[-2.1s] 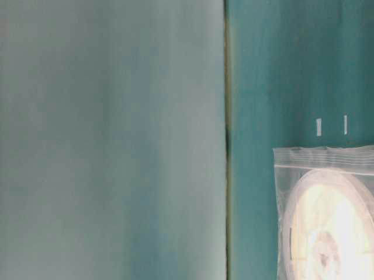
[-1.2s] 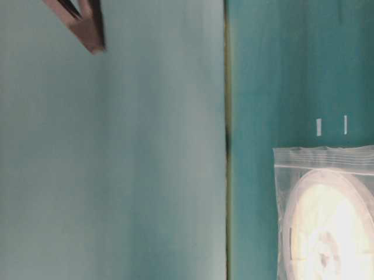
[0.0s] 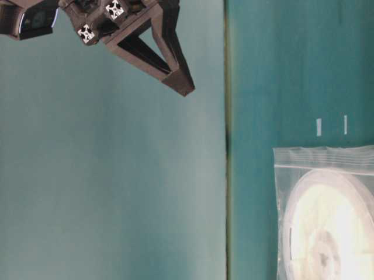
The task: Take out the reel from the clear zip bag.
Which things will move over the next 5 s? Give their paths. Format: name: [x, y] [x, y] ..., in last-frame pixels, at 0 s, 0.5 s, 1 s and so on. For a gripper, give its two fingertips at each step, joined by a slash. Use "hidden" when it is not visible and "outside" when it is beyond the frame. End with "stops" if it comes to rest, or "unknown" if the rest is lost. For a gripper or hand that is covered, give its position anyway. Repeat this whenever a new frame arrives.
black robot gripper: [188, 94]/[192, 90] [188, 94]/[192, 90] [188, 94]/[192, 90] [199, 92]/[204, 86] [256, 87]/[261, 78] [304, 130]/[307, 108] [319, 159]/[321, 136] [308, 183]/[314, 161] [311, 190]/[319, 166] [313, 194]/[322, 172] [312, 183]/[320, 175]

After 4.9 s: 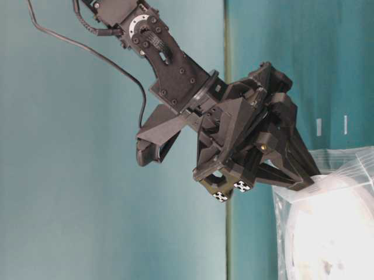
white component reel: [334, 252] [333, 248] [333, 235] [332, 213] [332, 179] [332, 141] [330, 107] [330, 75] [329, 47] [328, 36] [328, 34]
black robot gripper: [312, 184]/[320, 177] [313, 178]/[320, 171] [317, 163]/[320, 153] [316, 137]/[319, 127] [315, 101]/[317, 92] [315, 62]/[318, 54] [310, 30]/[312, 22] outside outside outside outside

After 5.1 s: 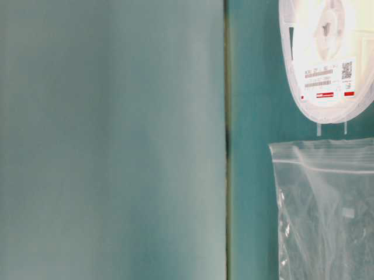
black robot gripper: outside outside outside outside [202, 20]/[221, 1] [164, 18]/[183, 10] outside outside outside outside outside

